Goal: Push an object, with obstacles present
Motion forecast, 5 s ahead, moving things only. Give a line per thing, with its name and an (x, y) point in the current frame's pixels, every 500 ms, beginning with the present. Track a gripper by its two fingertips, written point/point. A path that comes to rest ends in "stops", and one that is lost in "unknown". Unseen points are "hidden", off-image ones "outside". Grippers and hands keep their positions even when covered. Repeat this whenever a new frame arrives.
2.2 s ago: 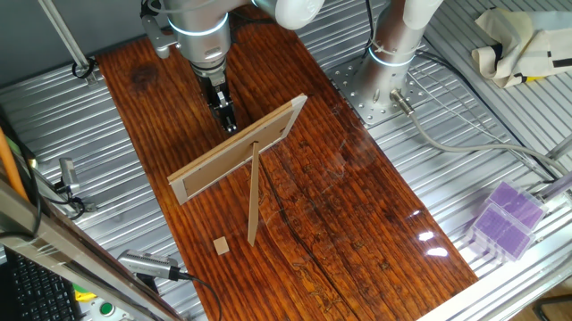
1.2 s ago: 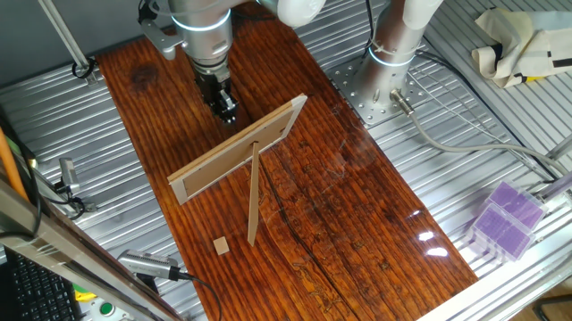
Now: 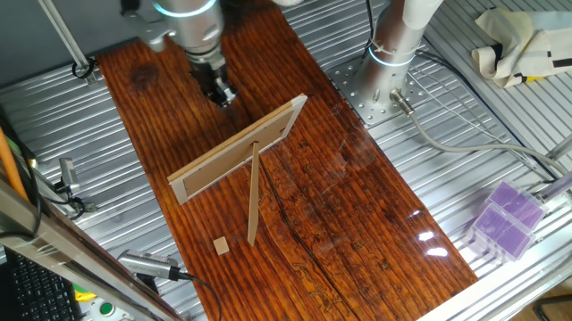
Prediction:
gripper: (220, 107)/(220, 107) (210, 119)/(210, 119) (209, 147)/(209, 147) (213, 161)/(213, 161) (213, 161)/(213, 161) (213, 161)/(213, 161) (213, 160)/(213, 160) (213, 160)/(213, 160) (213, 165)/(213, 165) (207, 197)/(207, 197) (212, 204)/(212, 204)

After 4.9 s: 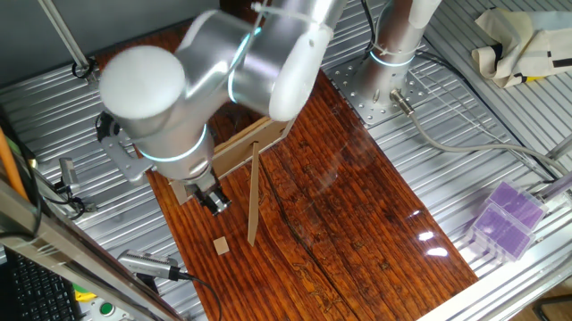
gripper: (213, 202)/(213, 202) (207, 210)/(207, 210) (210, 213)/(210, 213) (212, 219)/(212, 219) (214, 221)/(214, 221) (214, 226)/(214, 226) (214, 230)/(214, 230) (214, 232)/(214, 232) (217, 235)/(217, 235) (221, 239)/(221, 239) (223, 241)/(223, 241)

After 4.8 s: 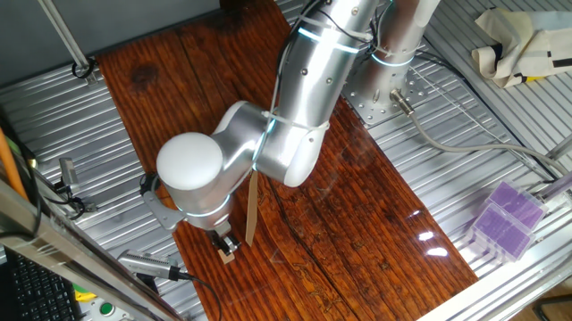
small wooden block: (226, 255) (226, 255) (226, 255) (226, 255) (226, 255) (233, 266) (243, 282) (246, 286) stops
gripper: (223, 242)/(223, 242) (223, 242)/(223, 242) (223, 241)/(223, 241) (223, 241)/(223, 241) (223, 241)/(223, 241) (225, 251)/(225, 251) (235, 270)/(235, 270) (237, 267)/(237, 267) (234, 245)/(234, 245) (237, 224)/(237, 224) (241, 206)/(241, 206)

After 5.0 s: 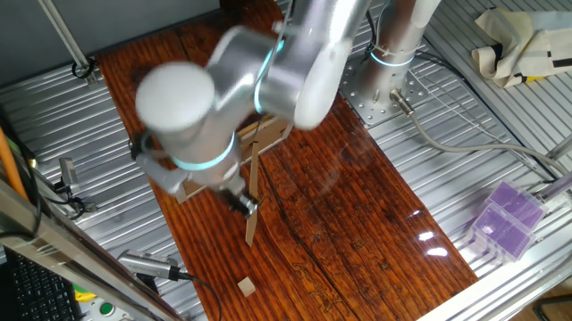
gripper: (240, 210)/(240, 210) (233, 184)/(233, 184) (233, 174)/(233, 174) (233, 174)/(233, 174) (231, 176)/(231, 176) (232, 175)/(232, 175) (233, 174)/(233, 174) (222, 155)/(222, 155) (200, 131)/(200, 131) (183, 132)/(183, 132) (175, 147)/(175, 147)

